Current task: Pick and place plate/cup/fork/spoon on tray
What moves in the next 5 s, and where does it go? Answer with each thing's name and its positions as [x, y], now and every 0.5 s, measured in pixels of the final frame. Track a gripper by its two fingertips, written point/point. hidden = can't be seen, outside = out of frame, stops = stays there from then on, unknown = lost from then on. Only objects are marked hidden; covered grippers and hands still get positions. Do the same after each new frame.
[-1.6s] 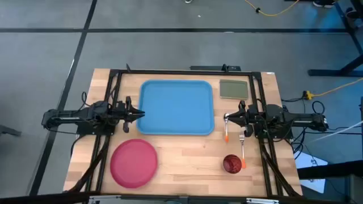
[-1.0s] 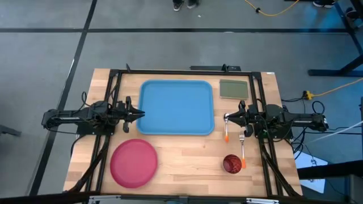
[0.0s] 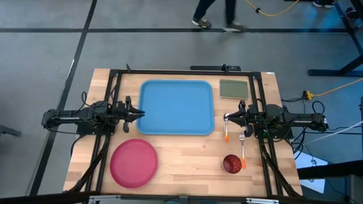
robot's left gripper: [145, 112]/[145, 114] [142, 103]/[143, 105] stops
robot's right gripper: [228, 118]/[228, 116] [234, 113]/[233, 111] [244, 119]/[243, 117] [259, 143]/[256, 141] [239, 142]/[238, 140] [236, 145]/[235, 143] [232, 145]/[231, 143] [231, 151]/[231, 148] [229, 151]/[230, 146] [232, 159]/[231, 154] [230, 160]/[230, 154]

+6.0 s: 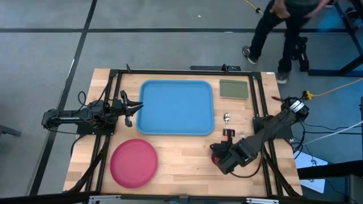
translucent red cup: [221, 158] [204, 126] [197, 97] [198, 93] [200, 91] stops
robot's right gripper: [220, 148]/[220, 148] [207, 118]/[207, 118] [201, 89]/[201, 89] [202, 86]/[202, 86] [203, 84]/[203, 83] [204, 83]/[204, 82] [204, 83]/[204, 82] [203, 84]/[203, 83] [203, 83]/[204, 81] [203, 82]/[204, 79] [212, 98]/[213, 94]

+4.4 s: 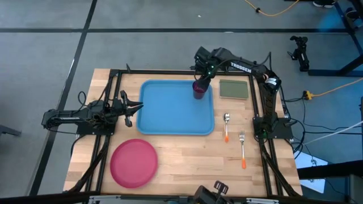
orange-handled fork: [243, 150] [243, 150] [243, 150] [243, 150] [243, 150] [243, 150] [243, 150] [240, 150] [221, 134] [214, 125] [210, 119]
robot's right gripper: [203, 83]/[205, 80] [209, 93]/[211, 90] [234, 109]/[237, 106] [241, 130]/[245, 129] [240, 144]/[244, 144] [241, 147]/[245, 147] [240, 147]/[242, 147] [238, 146]/[238, 146] [218, 130]/[218, 130] [205, 117]/[205, 117] [206, 112]/[206, 112]

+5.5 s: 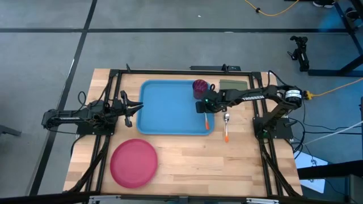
robot's right gripper: [204, 111]/[205, 111] [206, 111]/[207, 111] [206, 113]/[207, 112] [205, 114]/[206, 114] [203, 114]/[206, 114] [202, 114]/[205, 113] [198, 123]/[201, 122] [198, 125]/[201, 123] [200, 125]/[202, 124] [200, 125]/[203, 124] [209, 124]/[212, 123]

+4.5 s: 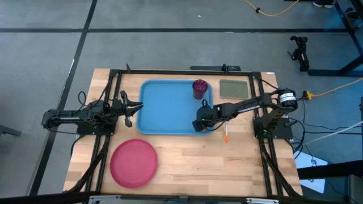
orange-handled spoon: [226, 127] [226, 127] [226, 127] [226, 127] [226, 127] [227, 127] [224, 126] [215, 121] [199, 114] stops
robot's right gripper: [200, 125]/[203, 124] [209, 124]/[212, 123] [221, 127]/[224, 126] [224, 128]/[228, 128] [224, 128]/[228, 129] [226, 128]/[228, 128] [226, 127]/[227, 127] [215, 122]/[215, 122] [197, 115]/[197, 115] [194, 116]/[195, 116] [197, 118]/[198, 118]

